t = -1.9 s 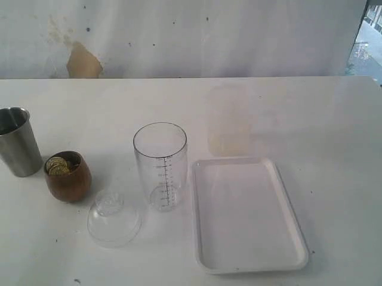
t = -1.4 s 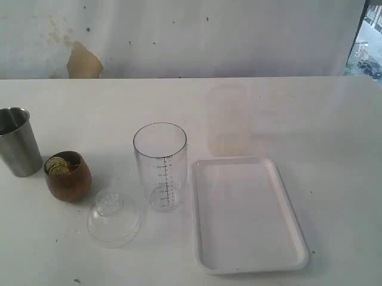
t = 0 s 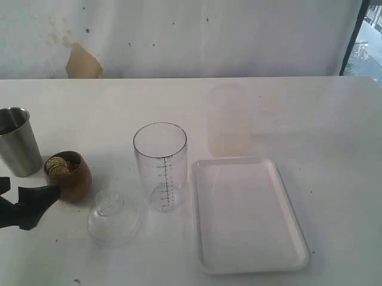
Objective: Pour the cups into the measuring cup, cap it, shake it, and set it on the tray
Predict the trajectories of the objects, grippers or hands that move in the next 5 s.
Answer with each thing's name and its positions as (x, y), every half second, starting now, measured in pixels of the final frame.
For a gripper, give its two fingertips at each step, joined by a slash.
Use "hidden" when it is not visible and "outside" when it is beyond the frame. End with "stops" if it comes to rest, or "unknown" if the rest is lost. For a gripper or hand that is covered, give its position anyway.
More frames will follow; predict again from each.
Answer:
brown wooden cup: (68, 176) (68, 176) (68, 176) (68, 176) (68, 176) (67, 174) (67, 173) (69, 171) (72, 167) (75, 163) (66, 133)
gold coins and brown cubes: (61, 167) (61, 167) (61, 167) (61, 167) (60, 167) (59, 166) (59, 166) (61, 163) (64, 159) (66, 154) (56, 125)
robot's left gripper: (9, 182)/(57, 190) (15, 203)/(62, 212) (20, 194)/(65, 208) (34, 188)/(76, 204) (45, 176)/(83, 192) (54, 169)/(90, 184) (59, 158)/(94, 174) (64, 162)/(97, 179) (75, 162)/(98, 175) (80, 157)/(102, 171) (70, 122)/(95, 137)

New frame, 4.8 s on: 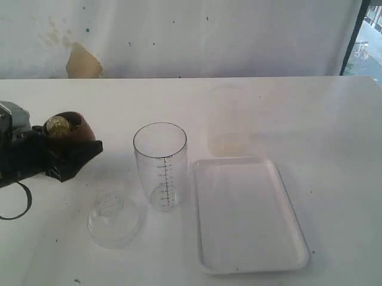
brown wooden cup: (70, 136) (60, 128) (71, 120) (93, 89) (114, 58) (122, 60) (124, 62) (132, 72) (141, 76) (142, 79) (144, 83)
gold coins and brown cubes: (60, 127) (50, 120) (60, 113) (85, 83) (111, 54) (120, 57) (120, 58) (128, 68) (141, 74) (144, 78) (146, 83)
robot's left gripper: (79, 131)/(101, 146) (66, 125)/(92, 139) (82, 117)/(106, 132) (100, 72)/(127, 87) (121, 50)/(145, 78) (128, 51)/(151, 81) (132, 62)/(157, 83) (135, 66)/(160, 88) (148, 62)/(166, 96) (151, 59)/(163, 99) (154, 56)/(166, 96)

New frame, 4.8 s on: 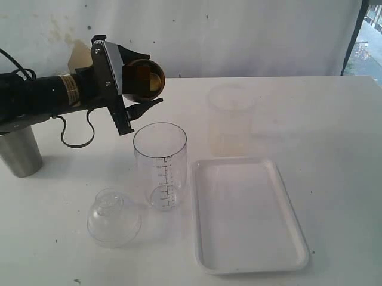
brown wooden cup: (143, 81) (145, 86) (147, 91) (146, 90) (146, 89) (148, 89) (151, 90) (153, 91) (152, 94) (151, 98) (155, 97)
gold coins and brown cubes: (145, 81) (147, 87) (149, 93) (151, 104) (152, 108) (156, 131) (162, 171) (167, 195) stops
robot's left gripper: (151, 59)/(163, 99) (156, 53)/(167, 96) (162, 67)/(167, 111) (161, 61)/(163, 104) (161, 60)/(162, 103) (164, 63)/(161, 104) (166, 64)/(161, 102) (172, 63)/(165, 100) (174, 68)/(164, 103) (174, 73)/(161, 103) (173, 63)/(160, 93)

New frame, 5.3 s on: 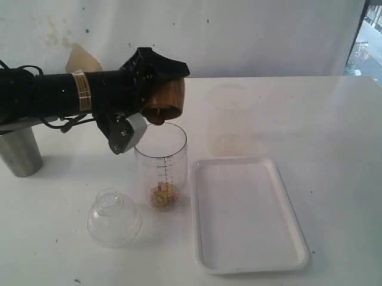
brown wooden cup: (162, 96) (158, 95) (156, 99) (154, 98) (153, 95) (153, 101) (154, 114) (158, 105) (155, 80) (150, 52) (146, 55)
robot's left gripper: (189, 71)/(171, 97) (186, 78)/(164, 97) (185, 88)/(162, 101) (186, 78)/(164, 92) (184, 77)/(163, 92) (193, 95)/(170, 103) (193, 101)/(166, 101) (193, 102)/(165, 103) (185, 52)/(167, 77) (143, 7)/(164, 56) outside/(180, 39)

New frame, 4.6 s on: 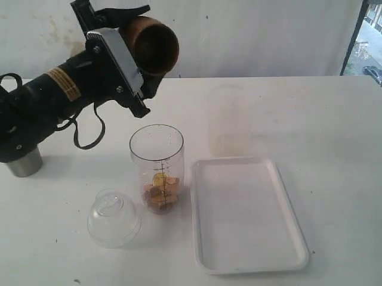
brown wooden cup: (149, 46) (146, 57) (142, 68) (142, 81) (146, 98) (148, 104) (150, 111) (152, 115) stops
robot's left gripper: (151, 11)/(174, 60) outside/(166, 23) (126, 57)/(153, 62) (144, 80)/(166, 89) (146, 101)/(167, 109) (153, 104)/(172, 115) (151, 106)/(174, 119) (150, 93)/(174, 106) (148, 64)/(174, 79) (98, 17)/(120, 27) (17, 10)/(46, 16)

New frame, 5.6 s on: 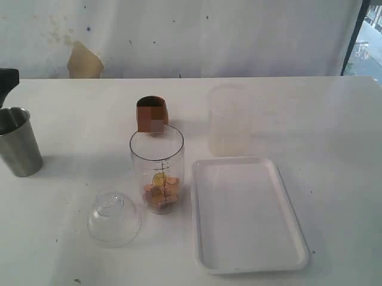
robot's left gripper: outside/(16, 73) outside/(17, 151) outside/(13, 158) outside/(24, 173) outside/(34, 165) outside/(37, 149) outside/(32, 133) outside/(32, 128) outside/(32, 128) outside/(32, 127) outside/(27, 128)

